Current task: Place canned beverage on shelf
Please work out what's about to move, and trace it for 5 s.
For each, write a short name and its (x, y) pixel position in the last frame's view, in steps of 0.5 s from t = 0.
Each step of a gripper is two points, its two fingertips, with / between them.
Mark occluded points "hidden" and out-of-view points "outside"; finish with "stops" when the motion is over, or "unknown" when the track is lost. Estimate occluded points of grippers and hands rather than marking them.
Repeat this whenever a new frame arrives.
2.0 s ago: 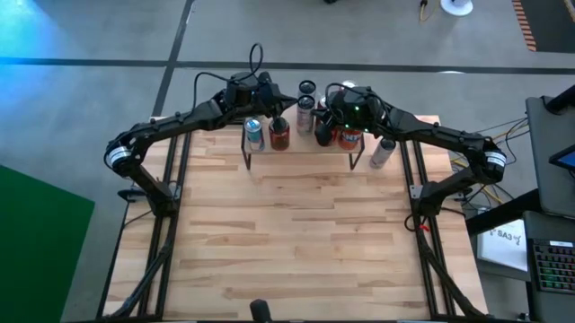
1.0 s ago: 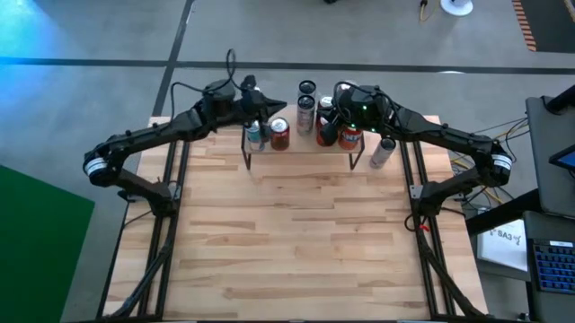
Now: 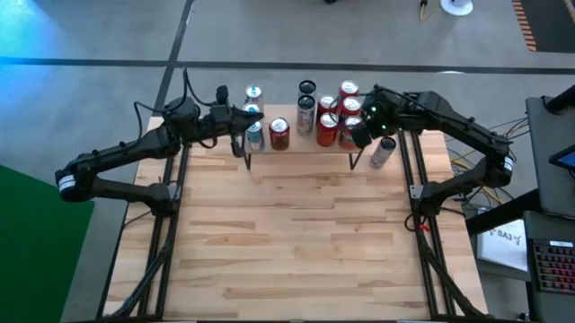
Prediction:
slim silver can with black lid: (383, 153) (383, 153) (383, 153) (383, 153) (383, 153) (383, 153) (383, 153) (382, 153) (382, 151) (384, 146) (385, 140)
robot's right gripper: (366, 128)/(366, 128) (385, 140)/(385, 140) (394, 138)/(394, 138) (389, 137)/(389, 137) (387, 142)/(390, 142) (381, 145)/(398, 142) (377, 145)/(397, 141) (376, 147)/(395, 143) (376, 147)/(392, 143) (378, 146)/(392, 144) (384, 131)/(398, 129)

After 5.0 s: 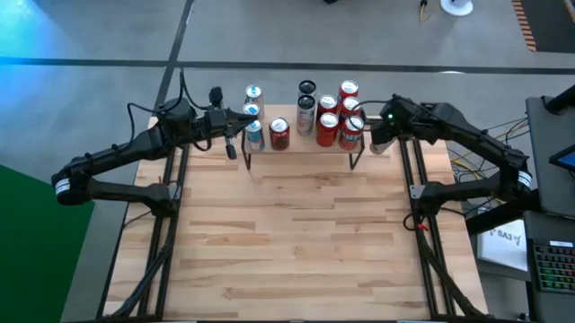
slim silver can with black lid: (385, 140) (387, 141) (374, 159) (342, 173) (315, 167) (309, 155) hidden hidden hidden hidden hidden
robot's left gripper: (258, 117)/(258, 117) (258, 116)/(258, 116) (257, 114)/(257, 114) (258, 114)/(258, 114) (257, 117)/(257, 117) (248, 125)/(248, 125) (245, 130)/(245, 130) stops
robot's right gripper: (384, 131)/(398, 129) (393, 125)/(408, 122) (380, 147)/(393, 142) (347, 163)/(357, 155) (320, 156)/(330, 146) (308, 153)/(318, 142) (309, 141)/(321, 131) (308, 137)/(320, 128) (306, 133)/(318, 123) stops

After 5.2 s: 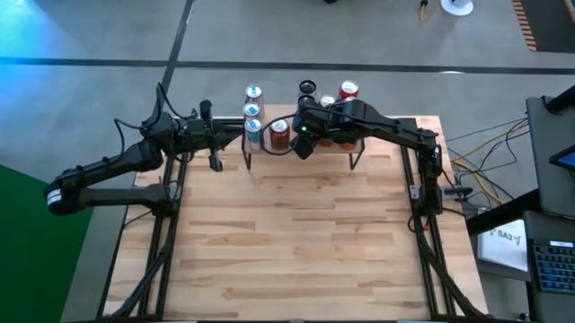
robot's left gripper: (245, 130)/(245, 130) (245, 130)/(245, 130) (245, 130)/(245, 130) (245, 130)/(245, 130) (245, 130)/(245, 130) (245, 130)/(245, 130) (245, 130)/(245, 130) (245, 130)/(245, 130) (245, 130)/(245, 130) (245, 130)/(245, 130) (257, 140)/(257, 140)
robot's right gripper: (306, 133)/(318, 122) (305, 131)/(317, 120) (304, 130)/(316, 119) (304, 130)/(317, 119) (303, 131)/(317, 119) (301, 131)/(314, 119) (299, 130)/(313, 118) (300, 126)/(315, 113) (297, 124)/(313, 111) (290, 118)/(305, 104) (294, 121)/(304, 105)

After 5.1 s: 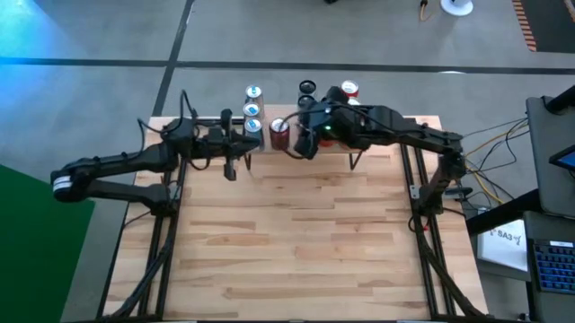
robot's left gripper: (261, 142)/(261, 142) (282, 139)/(282, 139) (297, 135)/(297, 135) (301, 145)/(301, 145) (304, 145)/(304, 145) (306, 143)/(306, 143) (306, 139)/(306, 139) stops
robot's right gripper: (299, 122)/(308, 108) (326, 126)/(329, 121) (328, 126)/(328, 126) (321, 120)/(321, 120) (320, 120)/(320, 120) (321, 118)/(321, 118) (321, 117)/(321, 117) (320, 117)/(320, 117) (319, 120)/(319, 120) (317, 123)/(317, 123) (321, 117)/(321, 117)

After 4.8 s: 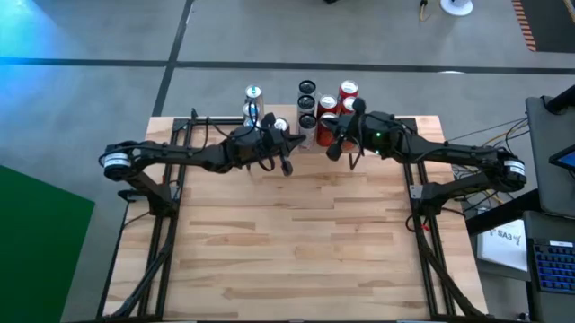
robot's left gripper: (305, 137)/(305, 137) (303, 132)/(303, 132) (304, 133)/(304, 133) (303, 127)/(303, 127) (304, 125)/(304, 125) (303, 125)/(303, 125) (303, 125)/(303, 125) (303, 125)/(303, 125) (303, 124)/(303, 124) (303, 127)/(303, 127) (302, 135)/(302, 135)

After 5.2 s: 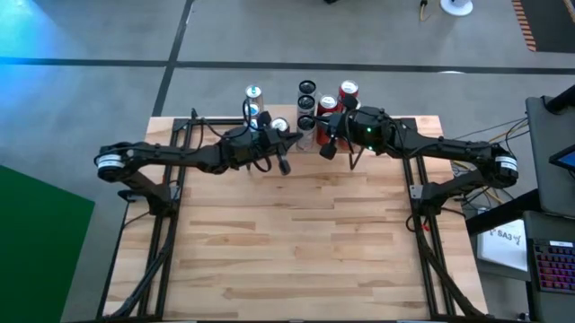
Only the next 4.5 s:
robot's right gripper: (313, 118)/(313, 118) (313, 119)/(313, 119) (314, 120)/(314, 120) (313, 122)/(313, 122) (313, 123)/(313, 123) (315, 121)/(315, 121) (310, 139)/(310, 139) (309, 133)/(309, 133) (309, 131)/(309, 131) (318, 126)/(318, 125)

